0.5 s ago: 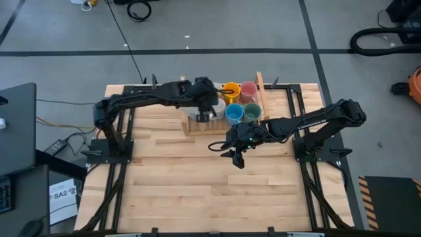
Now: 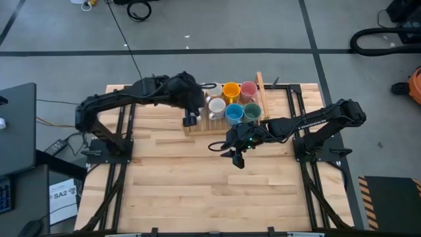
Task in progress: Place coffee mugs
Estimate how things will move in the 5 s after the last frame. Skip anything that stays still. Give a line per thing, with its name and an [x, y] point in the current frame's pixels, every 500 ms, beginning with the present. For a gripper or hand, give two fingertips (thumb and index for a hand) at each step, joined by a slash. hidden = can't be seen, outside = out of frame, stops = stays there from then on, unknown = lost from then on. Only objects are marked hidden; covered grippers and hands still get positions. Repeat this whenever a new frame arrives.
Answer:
robot's left gripper: [203, 105]/[203, 107] [212, 109]/[212, 113] [217, 110]/[217, 117] [217, 109]/[217, 115] [214, 113]/[214, 114] [212, 114]/[212, 116] [215, 112]/[215, 119] [213, 108]/[213, 115] [185, 112]/[184, 121] [164, 129]/[163, 137] [166, 138]/[164, 146]

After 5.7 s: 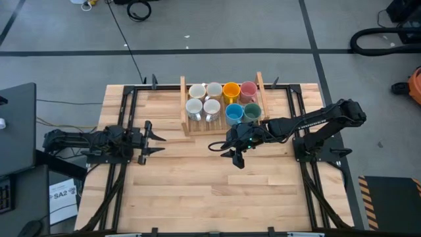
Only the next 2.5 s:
human hand: outside outside outside [24, 225]/[35, 219] [19, 231]/[32, 224] [18, 232]/[30, 226]

